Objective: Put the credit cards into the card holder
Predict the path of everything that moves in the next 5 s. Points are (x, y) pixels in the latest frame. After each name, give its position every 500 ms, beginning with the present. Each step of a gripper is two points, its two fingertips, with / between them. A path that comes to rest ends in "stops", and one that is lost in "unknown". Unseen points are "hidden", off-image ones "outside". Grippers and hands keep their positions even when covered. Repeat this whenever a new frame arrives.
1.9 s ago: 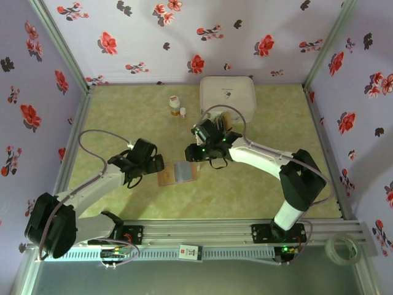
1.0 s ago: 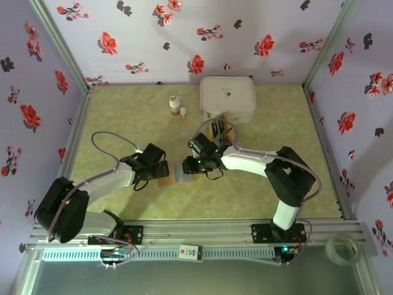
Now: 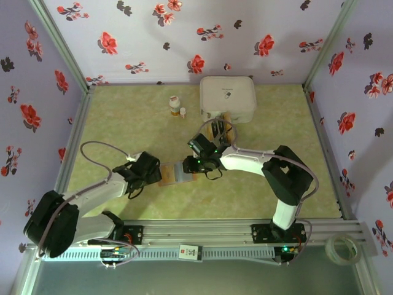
robot's left gripper: (136, 178)/(155, 173) (138, 180)/(156, 174) (138, 180)/(157, 175) (138, 180)/(156, 175) (137, 180)/(156, 175) (137, 179)/(155, 174) (126, 170)/(145, 161) (127, 173)/(147, 164) (134, 171)/(154, 163) (138, 170)/(158, 164) (138, 171)/(159, 165)
robot's right gripper: (186, 168)/(193, 168) (186, 169)/(194, 168) (187, 171)/(194, 170) (185, 170)/(192, 170) (179, 171)/(185, 172) (170, 168)/(175, 169) (160, 170)/(166, 171) (162, 165)/(168, 166) (213, 136)/(221, 135) (223, 144)/(230, 142) (224, 143)/(228, 142)

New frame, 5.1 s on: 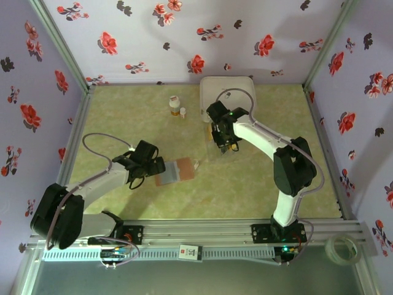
black credit card: hidden (217, 136) (213, 135) (198, 149) (184, 164) (184, 165) (184, 166) (181, 164) (177, 162) (176, 164) (176, 165)
robot's left gripper: (138, 171)/(159, 165) (140, 170)/(161, 164) (141, 166)/(162, 161) (140, 172)/(161, 168) (141, 173)/(163, 170) (142, 174)/(164, 172) (139, 177)/(161, 174) stops
robot's right gripper: (224, 143)/(227, 142) (223, 141)/(224, 141) (223, 134)/(223, 134) (196, 150)/(196, 150) (187, 161)/(187, 161) (189, 164)/(189, 164) (189, 164)/(189, 164) (186, 162)/(187, 162) (181, 161)/(182, 161) (181, 163)/(181, 163) (179, 165)/(180, 165)

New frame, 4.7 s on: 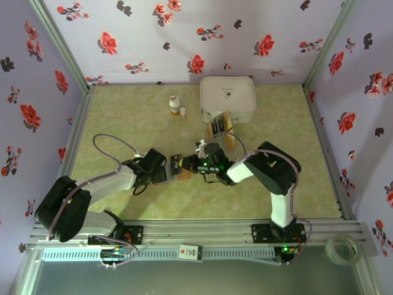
robot's left gripper: (138, 177)/(160, 174) (138, 178)/(160, 174) (138, 178)/(160, 174) (138, 178)/(160, 174) (138, 178)/(160, 174) (138, 178)/(160, 174) (134, 176)/(155, 171) (128, 180)/(149, 174) stops
robot's right gripper: (180, 164)/(180, 164) (179, 165)/(179, 165) (179, 166)/(180, 166) (179, 167)/(179, 167) (178, 169)/(178, 169) (177, 169)/(177, 169) (173, 167)/(177, 168) (174, 164)/(182, 165) (183, 159)/(189, 159) (187, 163)/(189, 163) (183, 166)/(184, 166)

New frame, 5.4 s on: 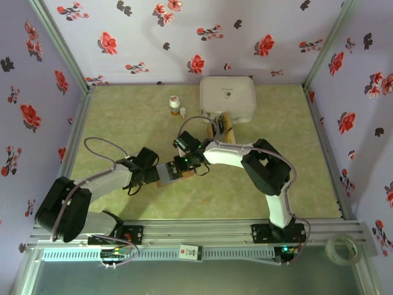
black credit card: (174, 170) (171, 171) (171, 171) (170, 172) (167, 173) stops
robot's left gripper: (130, 181)/(151, 175) (130, 181)/(151, 175) (130, 181)/(151, 175) (130, 181)/(151, 175) (130, 181)/(151, 175) (130, 181)/(151, 175) (130, 181)/(151, 175) (129, 180)/(151, 174) (123, 172)/(145, 165) (130, 172)/(151, 165) (138, 171)/(158, 165)
robot's right gripper: (178, 168)/(179, 168) (174, 170)/(175, 170) (178, 165)/(178, 165) (180, 168)/(180, 168) (174, 169)/(174, 169) (171, 170)/(172, 170) (170, 171)/(173, 171) (169, 166)/(177, 164) (188, 158)/(199, 155) (192, 163)/(201, 162) (198, 167)/(199, 167)

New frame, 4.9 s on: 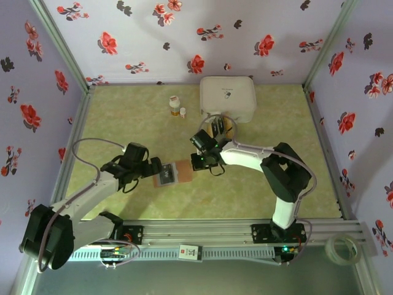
robot's left gripper: (136, 171)/(156, 165) (148, 173)/(168, 168) (144, 173)/(164, 167) (132, 181)/(152, 173) (130, 183)/(149, 176) stops
robot's right gripper: (196, 165)/(197, 165) (199, 168)/(200, 168) (196, 166)/(201, 166) (185, 160)/(185, 160) (178, 169)/(178, 169) (176, 172)/(176, 172) (171, 173)/(172, 173) (173, 172)/(173, 172) (175, 174)/(176, 174) (172, 173)/(172, 173) (169, 174)/(169, 174)

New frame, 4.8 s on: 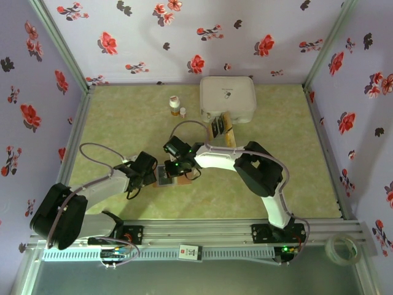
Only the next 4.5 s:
robot's left gripper: (131, 183)/(148, 176) (131, 183)/(148, 176) (131, 183)/(148, 176) (131, 183)/(148, 176) (131, 182)/(148, 176) (128, 179)/(149, 171) (139, 171)/(159, 165) (148, 170)/(168, 165) (151, 171)/(170, 166) (147, 173)/(167, 168)
robot's right gripper: (169, 174)/(170, 174) (171, 172)/(171, 172) (174, 172)/(174, 172) (171, 175)/(171, 175) (169, 175)/(170, 175) (175, 166)/(183, 164) (194, 168)/(202, 167) (195, 170)/(201, 170) (196, 171)/(196, 171) (196, 171)/(196, 171)

